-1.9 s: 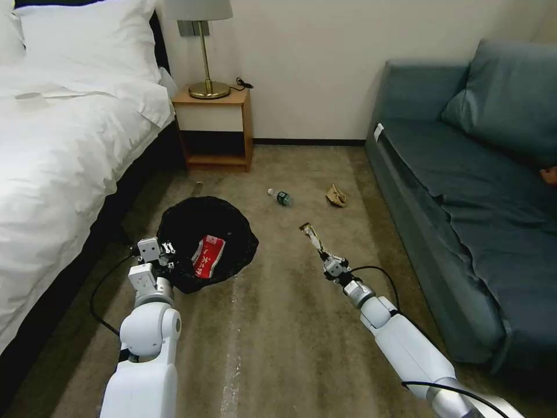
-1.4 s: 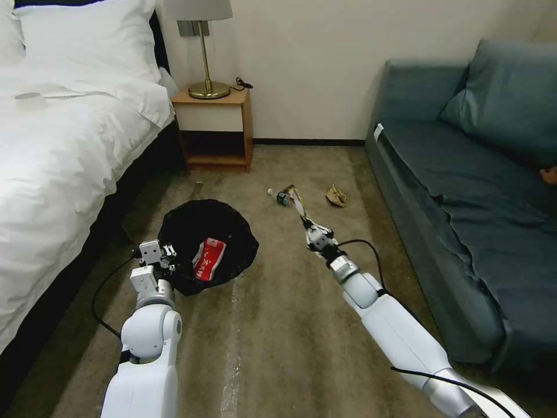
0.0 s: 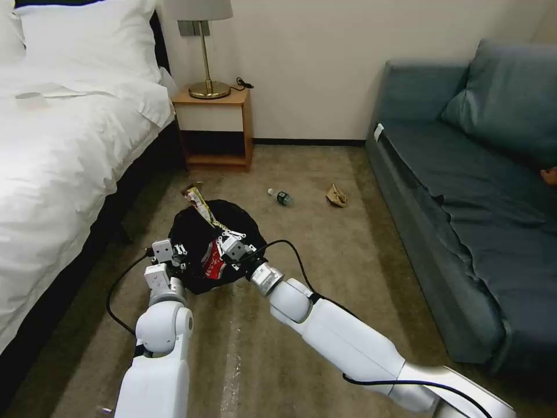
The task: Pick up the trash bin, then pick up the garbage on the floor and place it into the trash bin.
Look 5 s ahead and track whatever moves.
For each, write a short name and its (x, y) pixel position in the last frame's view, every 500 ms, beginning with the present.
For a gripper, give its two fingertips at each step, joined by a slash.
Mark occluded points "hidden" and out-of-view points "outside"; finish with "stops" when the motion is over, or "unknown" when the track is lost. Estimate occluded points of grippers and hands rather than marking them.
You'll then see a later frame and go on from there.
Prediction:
yellow and silver snack wrapper: (201, 207) (206, 237) (204, 251) (203, 253) (204, 253) (204, 253) (205, 254) (201, 257) stops
robot's right gripper: (210, 224)/(210, 224) (212, 226)/(207, 231) (220, 218)/(199, 239) (224, 217)/(203, 237) (269, 198)/(244, 215) (347, 211)/(313, 220) (403, 225)/(364, 226) (407, 230)/(370, 231) (408, 232)/(371, 233) stops

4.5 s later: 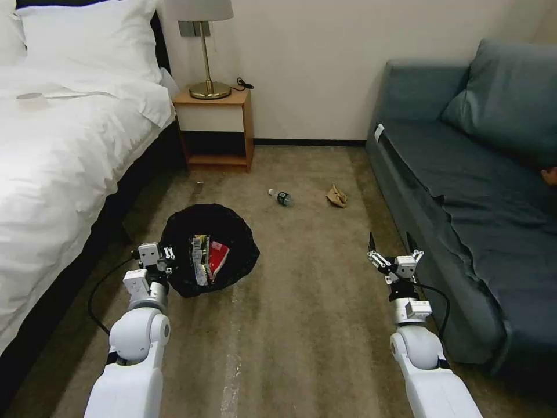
crumpled brown paper bag: (336, 196) (336, 198) (338, 203) (341, 208) (343, 215) (345, 221) (347, 231) (351, 243) (355, 255) (359, 268) (363, 280)
robot's right gripper: (407, 234)/(371, 235) (410, 235)/(373, 236) (410, 236)/(372, 238) (410, 237)/(373, 239) (407, 237)/(370, 240) (406, 238)/(369, 242) (403, 239)/(367, 243) (402, 240)/(365, 244) (401, 241)/(365, 245) (401, 243)/(365, 247) (397, 240)/(361, 246)

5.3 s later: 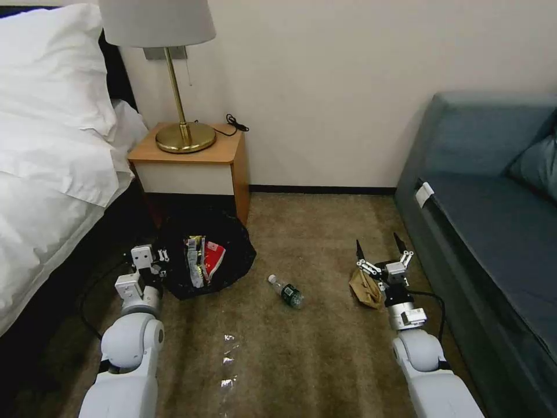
trash bin with black liner: (206, 252) (203, 257) (200, 263) (205, 263) stops
yellow and silver snack wrapper: (196, 260) (193, 266) (190, 271) (194, 273) stops
red and white packet: (211, 261) (208, 266) (205, 272) (210, 273) stops
robot's left gripper: (159, 242)/(161, 242) (156, 246)/(158, 246) (153, 252)/(155, 252) (160, 253)/(162, 252) (158, 254)/(160, 254) stops
robot's right gripper: (394, 234)/(357, 242) (384, 226)/(350, 234) (373, 238)/(344, 242) (365, 246)/(339, 249) (355, 255)/(330, 260) (357, 267)/(332, 271) (360, 273)/(336, 276) (364, 278)/(340, 280) (370, 283)/(345, 284) (364, 288)/(348, 289) (360, 288)/(358, 288)

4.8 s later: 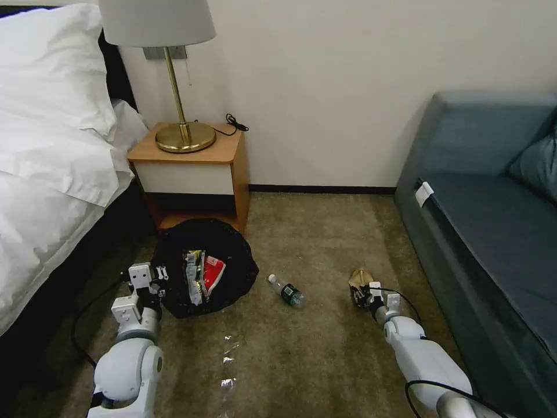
robot's right gripper: (362, 287)/(354, 288) (359, 288)/(358, 288) (358, 283)/(358, 283) (355, 277)/(355, 277) (365, 272)/(355, 273) (377, 274)/(353, 276) (384, 282)/(358, 282) (380, 289)/(354, 288) (381, 292)/(358, 291) (375, 293)/(365, 292) (371, 292)/(371, 292)

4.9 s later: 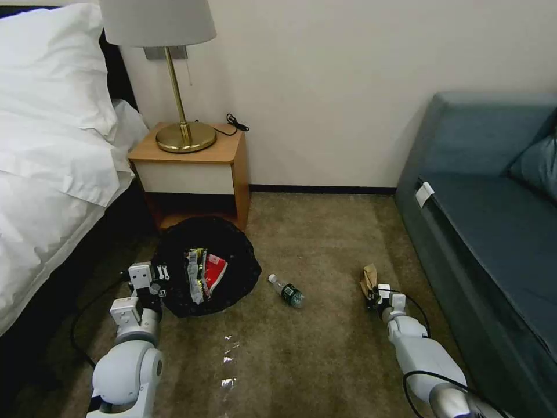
trash bin with black liner: (207, 266) (207, 265) (210, 264) (212, 264) (215, 263) (217, 261) (217, 261) (221, 259) (224, 257) (227, 256) (230, 255)
yellow and silver snack wrapper: (197, 275) (197, 274) (199, 274) (202, 274) (205, 272) (206, 271) (207, 270) (210, 269) (213, 267) (216, 266) (218, 265)
crumpled brown paper bag: (369, 282) (366, 277) (348, 259) (329, 241) (308, 221) (284, 202) (261, 198) (245, 206) (230, 215) (223, 227) (229, 245)
red and white packet: (213, 274) (213, 273) (215, 273) (218, 273) (221, 272) (222, 271) (222, 270) (225, 269) (227, 267) (229, 266) hidden
robot's left gripper: (159, 256)/(161, 256) (159, 255)/(161, 255) (157, 257)/(160, 256) (165, 255)/(167, 254) (170, 254)/(172, 253) (172, 253)/(174, 253) (170, 251)/(172, 251) (174, 249)/(176, 249) (180, 248)/(182, 248) (186, 248)/(188, 248) (186, 247)/(188, 247)
robot's right gripper: (371, 292)/(371, 292) (369, 287)/(369, 287) (351, 275)/(350, 275) (332, 254)/(331, 254) (312, 236)/(311, 236) (292, 217)/(291, 217) (257, 213)/(256, 213) (234, 224)/(233, 224) (231, 232)/(230, 233) (223, 242)/(221, 243) (233, 235)/(211, 248)

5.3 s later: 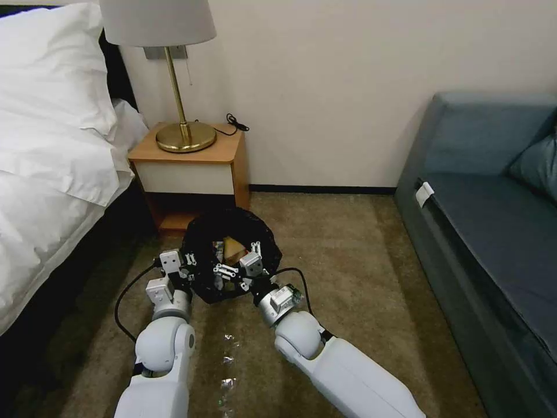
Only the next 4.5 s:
trash bin with black liner: (231, 254) (227, 255) (218, 255) (211, 255) (207, 256) (205, 259) (207, 262) (208, 266) (209, 270) (206, 272)
yellow and silver snack wrapper: (219, 264) (217, 265) (210, 265) (205, 266) (203, 268) (200, 270) (201, 273) (203, 277) (203, 282) (201, 284)
crumpled brown paper bag: (233, 256) (230, 262) (222, 264) (218, 264) (214, 266) (211, 269) (213, 272) (214, 277) (214, 281) (212, 284)
red and white packet: hidden (223, 273) (215, 272) (210, 272) (207, 274) hidden hidden (206, 279) (206, 283) (204, 286)
robot's left gripper: (187, 246)/(189, 246) (186, 247)/(188, 246) (170, 247)/(172, 246) (161, 247)/(163, 246) (158, 248)/(160, 247) (157, 249)/(159, 248) (159, 252)/(161, 251) (162, 255)/(164, 254) (163, 260)/(165, 260) (159, 262)/(161, 262)
robot's right gripper: (240, 232)/(209, 250) (242, 219)/(208, 236) (269, 181)/(233, 192) (300, 200)/(270, 207) (304, 228)/(277, 237) (295, 256)/(274, 272) (296, 271)/(278, 289) (297, 277)/(280, 296) (303, 281)/(286, 300) (305, 287)/(288, 305)

